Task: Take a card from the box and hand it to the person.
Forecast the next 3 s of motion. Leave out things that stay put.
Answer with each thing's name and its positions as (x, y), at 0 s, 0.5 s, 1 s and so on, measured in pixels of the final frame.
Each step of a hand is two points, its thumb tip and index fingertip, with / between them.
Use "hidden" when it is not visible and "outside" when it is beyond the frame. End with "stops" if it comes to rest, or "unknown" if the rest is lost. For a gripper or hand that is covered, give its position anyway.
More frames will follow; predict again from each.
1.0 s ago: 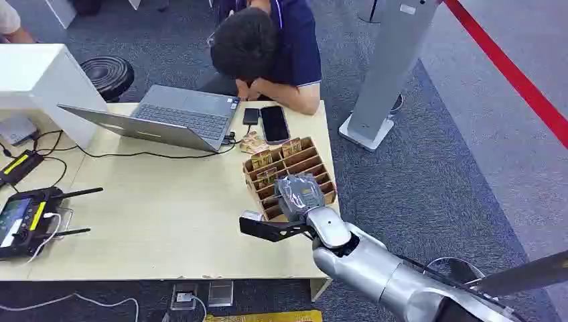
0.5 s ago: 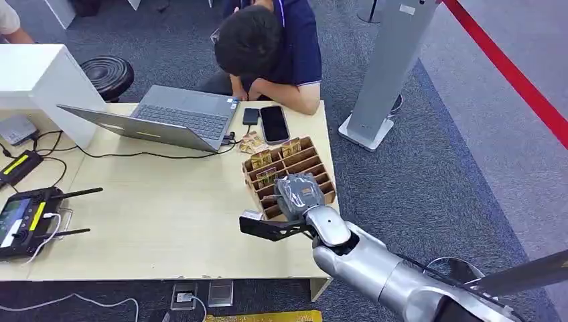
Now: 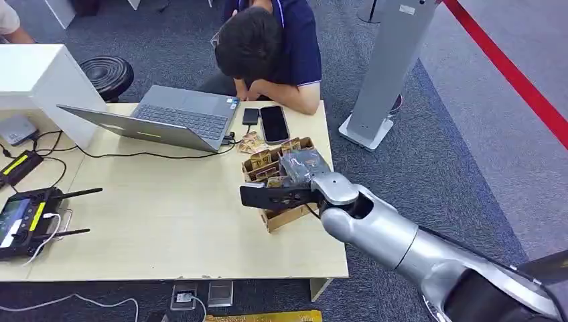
small yellow printed card: (278, 182) (258, 133) (263, 118) (266, 110) (267, 110) (268, 108) hidden
grey five-fingered robot hand: (286, 181)/(281, 173) (269, 136)/(264, 128) (274, 123)/(271, 114) (278, 115)/(276, 107) (279, 117)/(277, 109) (277, 123)/(276, 103) (270, 140)/(278, 80)
human hand on the left: (247, 95)/(242, 101) (241, 95)/(236, 101) (244, 96)/(240, 101) (249, 100)/(243, 107) (256, 105)/(248, 116) (254, 103)/(249, 109) (231, 116)/(225, 126)

